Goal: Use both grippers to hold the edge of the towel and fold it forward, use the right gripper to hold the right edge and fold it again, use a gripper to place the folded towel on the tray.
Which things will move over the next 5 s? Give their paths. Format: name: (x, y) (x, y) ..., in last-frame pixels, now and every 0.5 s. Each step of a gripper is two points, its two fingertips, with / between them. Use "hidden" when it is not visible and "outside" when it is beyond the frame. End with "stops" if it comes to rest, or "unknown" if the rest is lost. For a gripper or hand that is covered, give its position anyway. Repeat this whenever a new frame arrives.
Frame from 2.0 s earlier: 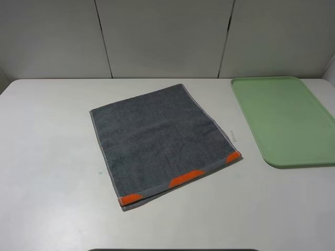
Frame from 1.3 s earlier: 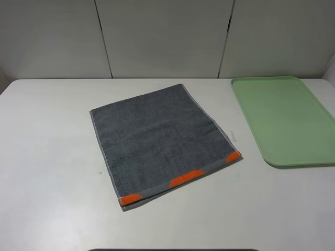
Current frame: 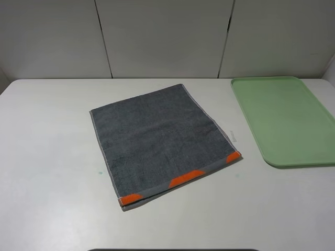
left gripper: outside outside (2, 157)/(0, 156) (22, 172)/(12, 149) (51, 191)/(35, 149) (73, 203)/(64, 169) (94, 214)/(92, 189) (107, 221)/(110, 202) (108, 221)/(111, 201) (113, 218)/(116, 198) (123, 213)/(124, 191)
right gripper: outside outside (281, 150)/(316, 116) (262, 147)/(284, 120) (243, 148)/(249, 126) (242, 158)/(241, 133) (241, 167)/(232, 139) (241, 174)/(227, 145) (241, 178)/(227, 150) (240, 180)/(226, 152) (238, 181)/(224, 153)

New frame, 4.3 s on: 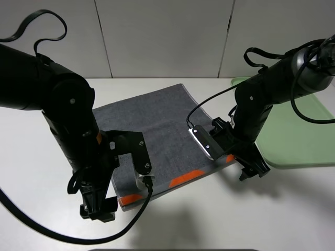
gray towel with orange pattern: (159, 142) (159, 142) (159, 142) (159, 142) (159, 142) (159, 143) (158, 147) (158, 148) (159, 149) (160, 151) (164, 154)
left gripper: (109, 220)/(113, 200) (119, 215)/(121, 194) (129, 210)/(129, 187) (139, 206)/(137, 181) (139, 212)/(137, 185) (138, 209)/(136, 193) (138, 208)/(137, 200) (138, 208)/(137, 202) (136, 209)/(135, 203) (132, 209)/(131, 203) (126, 209)/(125, 203)
right gripper: (240, 180)/(226, 152) (239, 180)/(225, 153) (238, 181)/(223, 153) (236, 181)/(222, 154) (235, 182)/(221, 154) (231, 178)/(220, 157) (223, 168)/(218, 159) (219, 163)/(217, 159) (221, 161)/(219, 157) (225, 158)/(223, 154) (233, 160)/(231, 155)

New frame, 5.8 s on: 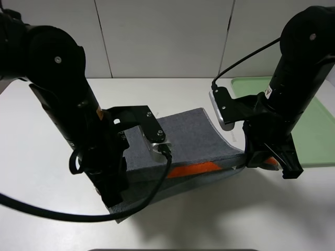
gray towel with orange pattern: (173, 159) (176, 157) (175, 149) (169, 147) (163, 146) (159, 141) (156, 137) (154, 135) (153, 133) (157, 135) (159, 136)
left gripper: (115, 205)/(115, 199) (112, 199)/(112, 194) (113, 174)/(114, 169) (110, 159)/(112, 154) (108, 143)/(110, 139) (105, 134)/(107, 130) (103, 125)/(105, 121) (103, 122)/(105, 118) (104, 119)/(106, 115) (105, 118)/(109, 110) (107, 121)/(112, 109)
right gripper: (249, 166)/(246, 161) (249, 162)/(246, 157) (238, 132)/(236, 128) (227, 128)/(225, 124) (216, 124)/(214, 120) (210, 121)/(208, 117) (204, 117)/(202, 113) (202, 118)/(200, 113) (201, 118)/(199, 114) (206, 120)/(201, 113) (207, 122)/(201, 112)

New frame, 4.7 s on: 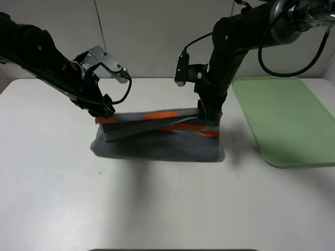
left gripper: (106, 118)/(110, 108) (108, 123)/(113, 110) stops
right gripper: (208, 121)/(202, 113) (206, 122)/(200, 110) (211, 119)/(205, 103) (222, 112)/(213, 91) (250, 76)/(289, 58) (311, 111)/(331, 94) outside outside outside outside outside

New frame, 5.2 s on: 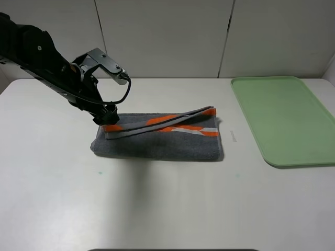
left gripper: (108, 125)/(115, 111) (108, 126)/(114, 112) (107, 132)/(113, 117) (106, 140)/(110, 125) (108, 141)/(113, 126) (112, 141)/(116, 126) (112, 137)/(118, 122) (111, 127)/(118, 113) (115, 117)/(123, 105) (113, 119)/(124, 110) (103, 124)/(125, 118)

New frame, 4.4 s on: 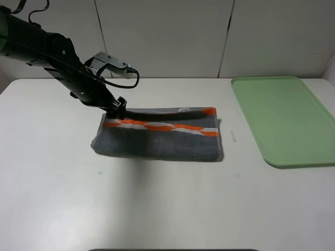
gray towel with orange pattern: (159, 134) (159, 134) (159, 134) (159, 134) (159, 134) (158, 134) (156, 134) (151, 135) (133, 137) (116, 139) (111, 141)
left gripper: (116, 118)/(124, 108) (105, 123)/(125, 117) (94, 128)/(126, 125) (93, 133)/(129, 128) (96, 135)/(127, 130) (99, 135)/(121, 132) (102, 135)/(114, 133) (101, 133)/(106, 134) (85, 126)/(89, 127) (68, 119)/(73, 120) (72, 113)/(76, 115)

